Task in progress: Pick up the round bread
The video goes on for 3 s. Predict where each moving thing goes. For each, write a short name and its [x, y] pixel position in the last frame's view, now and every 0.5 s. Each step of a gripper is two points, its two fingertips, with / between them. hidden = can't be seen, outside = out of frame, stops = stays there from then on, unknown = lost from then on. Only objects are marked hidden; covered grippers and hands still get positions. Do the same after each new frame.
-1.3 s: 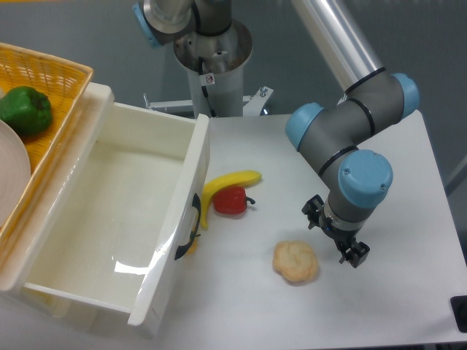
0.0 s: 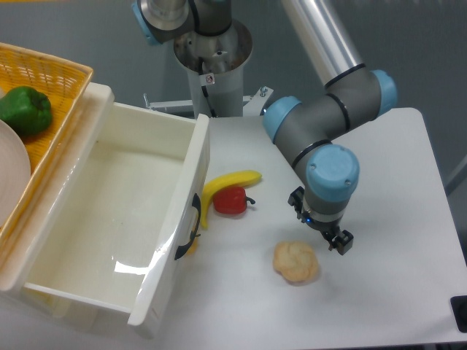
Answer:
round bread: [296, 262] [296, 262] [296, 262] [294, 262] [293, 262] [302, 264] [314, 258]
gripper: [335, 244]/[306, 215] [321, 252]/[292, 224] [319, 259]/[292, 232] [314, 257]/[292, 237] [304, 250]/[304, 250] [311, 251]/[311, 251] [328, 246]/[328, 246]

